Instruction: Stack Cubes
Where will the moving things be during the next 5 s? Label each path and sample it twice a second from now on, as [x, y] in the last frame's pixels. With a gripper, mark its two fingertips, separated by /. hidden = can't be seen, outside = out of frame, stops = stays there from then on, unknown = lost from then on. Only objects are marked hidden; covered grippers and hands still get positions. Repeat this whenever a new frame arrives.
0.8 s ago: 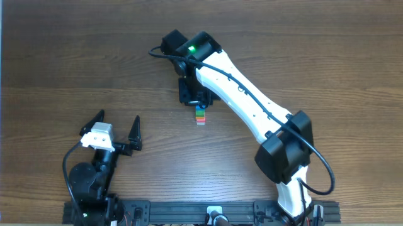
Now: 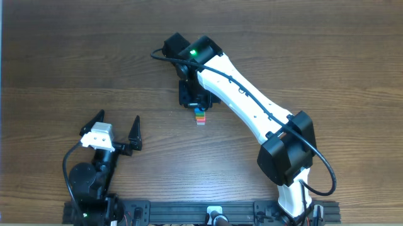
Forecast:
robot's right gripper: [198, 107]/[202, 106] [199, 108]/[203, 108] [198, 108]/[202, 108] [198, 108]/[202, 108] [199, 108]/[203, 108] [199, 108]/[203, 108] [193, 108]/[210, 108] [198, 81]/[228, 82] [254, 46]/[286, 47] [291, 59]/[326, 64] [290, 95]/[328, 98]

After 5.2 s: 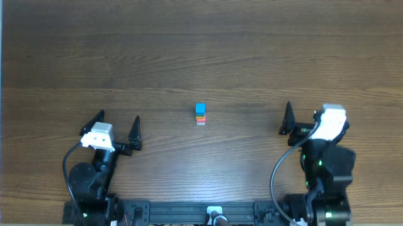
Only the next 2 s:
robot's right gripper: [289, 103]/[327, 105] [283, 111]/[320, 110] [276, 113]/[311, 112] stops

